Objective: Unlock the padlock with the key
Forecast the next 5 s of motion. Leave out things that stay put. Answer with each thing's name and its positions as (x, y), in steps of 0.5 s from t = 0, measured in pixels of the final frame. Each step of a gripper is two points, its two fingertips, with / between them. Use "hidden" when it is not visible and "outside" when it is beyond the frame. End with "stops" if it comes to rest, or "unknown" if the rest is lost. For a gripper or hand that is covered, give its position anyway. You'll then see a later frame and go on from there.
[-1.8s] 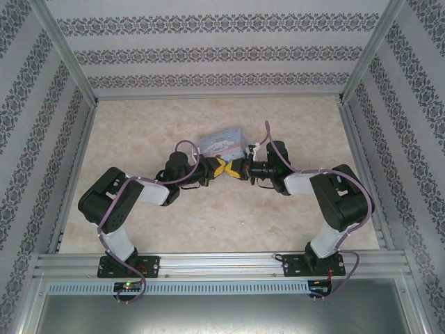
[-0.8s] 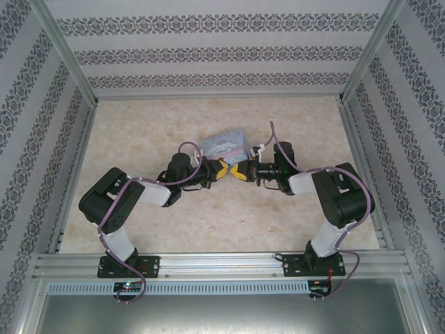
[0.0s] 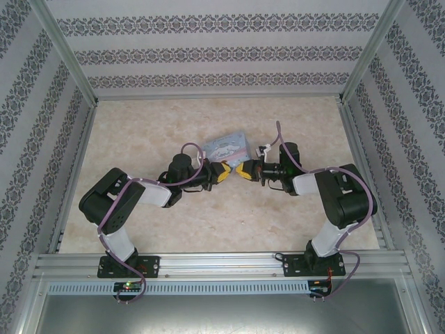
small silver key: (235, 170) (239, 175) (241, 179) (236, 179) (233, 178) (231, 177) (236, 171) (239, 163) (232, 158) (229, 159) (232, 155)
robot's left gripper: (229, 171)/(229, 170) (229, 177)/(229, 177) (227, 178)/(230, 174) (220, 179)/(226, 174) (228, 173)/(232, 169) (232, 174)/(235, 171) (235, 171)/(235, 171) (233, 166)/(233, 166) (231, 157)/(231, 157) stops
robot's right gripper: (237, 169)/(237, 169) (241, 173)/(241, 173) (242, 179)/(242, 179) (238, 181)/(238, 181) (233, 178)/(233, 178) (232, 177)/(232, 177) (232, 177)/(232, 177) (244, 159)/(247, 165) (233, 157)/(236, 162) (230, 158)/(231, 160) (230, 156)/(233, 162)

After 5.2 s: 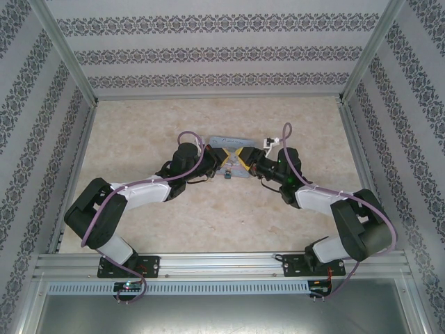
robot's left gripper: (229, 154)/(229, 154) (230, 151)/(230, 151) (230, 152)/(230, 152) (230, 151)/(230, 151) (230, 151)/(230, 151) (230, 151)/(230, 151) (229, 153)/(229, 153) (229, 153)/(229, 153) (219, 157)/(226, 146) (210, 179)/(225, 178) (216, 184)/(228, 187)
robot's right gripper: (236, 152)/(239, 157) (231, 150)/(232, 154) (231, 151)/(233, 154) (233, 157)/(233, 159) (229, 155)/(230, 157) (230, 157)/(231, 159) (231, 157)/(231, 159) (231, 158)/(231, 158) (236, 157)/(237, 157) (242, 148)/(242, 148) (239, 149)/(239, 149)

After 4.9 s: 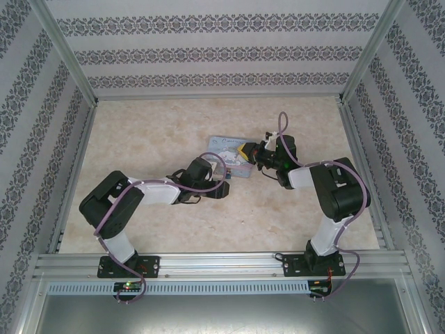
small blue padlock: (227, 175) hidden hidden hidden hidden hidden hidden (230, 166) stops
small silver key: (237, 149) (238, 149) (240, 147) (240, 147) (240, 147) (240, 147) (240, 147) (240, 147) (241, 147) (244, 165) (244, 185)
robot's left gripper: (214, 187)/(227, 189) (221, 176)/(233, 179) (230, 172)/(241, 174) (231, 171)/(239, 169) (232, 170)/(242, 168) (231, 173)/(239, 170) (233, 172)/(239, 169) (232, 172)/(236, 170) (233, 171)/(234, 171) stops
robot's right gripper: (239, 148)/(239, 148) (240, 148)/(240, 148) (241, 147)/(241, 147) (241, 147)/(241, 147) (241, 147)/(241, 147) (241, 147)/(241, 147) (241, 147)/(241, 147) (241, 147)/(241, 147) (241, 147)/(241, 147) (248, 154)/(248, 154) (247, 185)/(247, 186)

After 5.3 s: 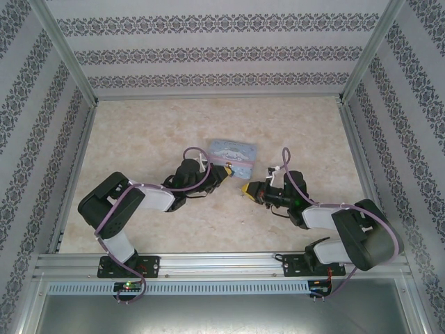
light blue cartoon tin box: (232, 159) (232, 159) (232, 159) (232, 159) (232, 159) (229, 157) (227, 155) (225, 153) stops
small silver key: (242, 189) (242, 184) (240, 181) (238, 177) (236, 177) (235, 174) (233, 171) (232, 166) stops
robot's right gripper: (242, 189)/(243, 189) (242, 184)/(242, 184) (241, 180)/(241, 180) (240, 177)/(240, 177) (238, 177)/(238, 177) (237, 175)/(237, 175) (234, 171)/(234, 172) (233, 166)/(233, 166) stops

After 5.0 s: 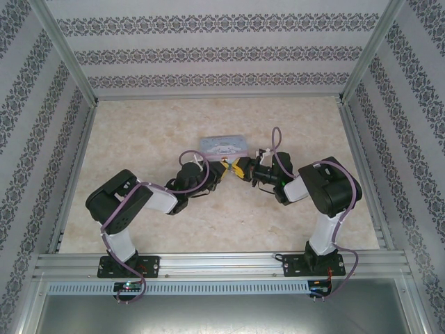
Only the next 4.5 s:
small blue padlock: (228, 166) (227, 173) (229, 172) (230, 171) (230, 171) (230, 172) (229, 174) (230, 177) (229, 176) (229, 172)
small silver key: (232, 167) (231, 175) (232, 176) hidden hidden hidden (232, 180) (234, 182) (234, 180) hidden
robot's left gripper: (227, 167)/(227, 167) (225, 175)/(225, 174) (226, 174)/(227, 173) (229, 174)/(229, 173) (229, 174)/(229, 174) (228, 174)/(229, 174) (228, 176)/(228, 175) (224, 182)/(228, 177) (218, 175)/(226, 165) (202, 149)/(214, 140)
robot's right gripper: (232, 163)/(232, 166) (240, 166)/(241, 175) (234, 169)/(242, 172) (238, 188)/(245, 184) (233, 182)/(240, 178) (236, 178)/(236, 178) (236, 175)/(248, 174) (230, 177)/(241, 179) (230, 159)/(238, 162) (229, 175)/(236, 176)

